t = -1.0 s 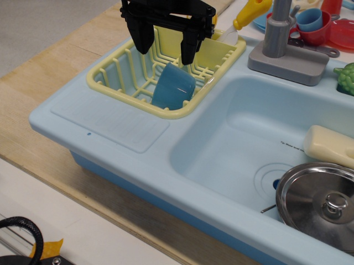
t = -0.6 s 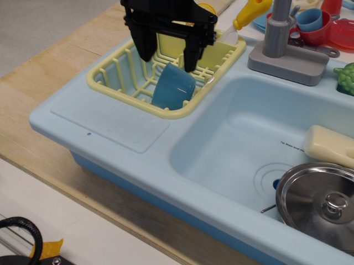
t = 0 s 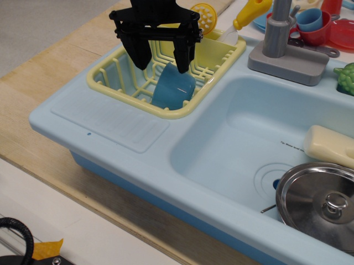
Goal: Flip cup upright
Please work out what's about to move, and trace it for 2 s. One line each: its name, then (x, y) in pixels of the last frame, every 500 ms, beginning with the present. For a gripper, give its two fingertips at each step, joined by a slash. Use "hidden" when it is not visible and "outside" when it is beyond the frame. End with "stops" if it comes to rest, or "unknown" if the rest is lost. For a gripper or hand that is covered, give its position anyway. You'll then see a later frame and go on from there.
blue plastic cup: (173, 88) (173, 88) (162, 90) (157, 88) (160, 86)
black robot gripper: (143, 70)/(183, 73) (150, 89)/(185, 88) (159, 93)/(179, 96) (164, 92)/(177, 96) (171, 94)/(182, 97)

